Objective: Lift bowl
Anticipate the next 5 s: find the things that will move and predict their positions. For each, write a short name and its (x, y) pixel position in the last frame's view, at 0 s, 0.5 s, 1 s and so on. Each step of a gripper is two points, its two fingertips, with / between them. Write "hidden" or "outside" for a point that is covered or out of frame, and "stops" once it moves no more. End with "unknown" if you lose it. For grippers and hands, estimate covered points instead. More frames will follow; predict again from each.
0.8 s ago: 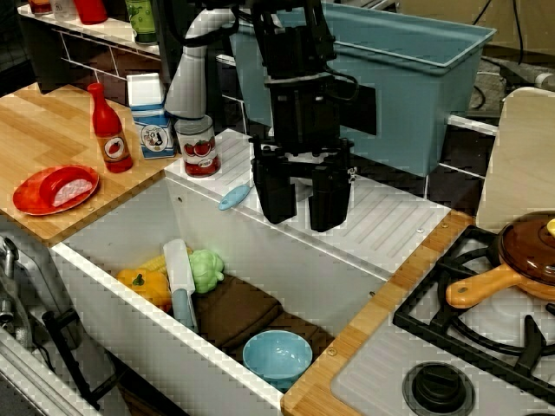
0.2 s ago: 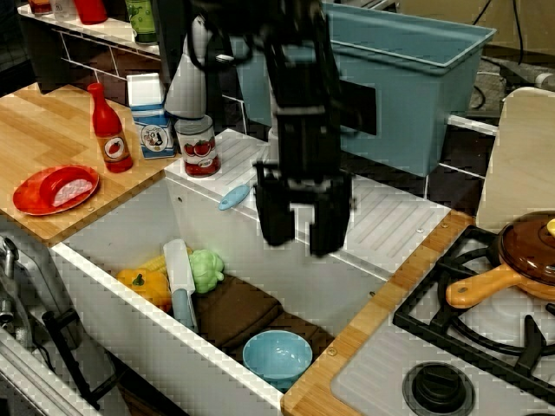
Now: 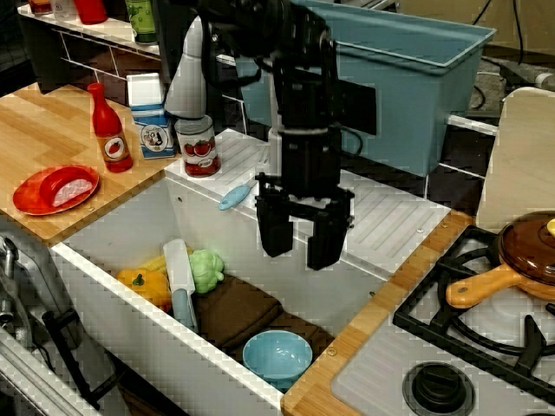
black robot gripper: (277, 254)/(323, 267) (257, 286)/(294, 310) (243, 307)/(282, 324) (244, 323)/(284, 337) (258, 336)/(297, 351) (272, 347)/(310, 363) (278, 361)/(313, 368) (282, 375)/(312, 374) (290, 380)/(304, 381) (289, 377)/(303, 381) (284, 374)/(299, 380)

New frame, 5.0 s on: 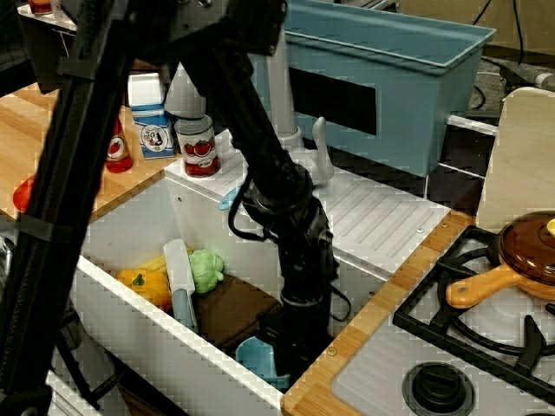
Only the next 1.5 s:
light blue bowl: (270, 363) (265, 322) (288, 259) (308, 177)
black robot gripper: (284, 374)/(299, 380) (286, 333)/(301, 343) (316, 261)/(333, 272) (342, 169)/(362, 178)

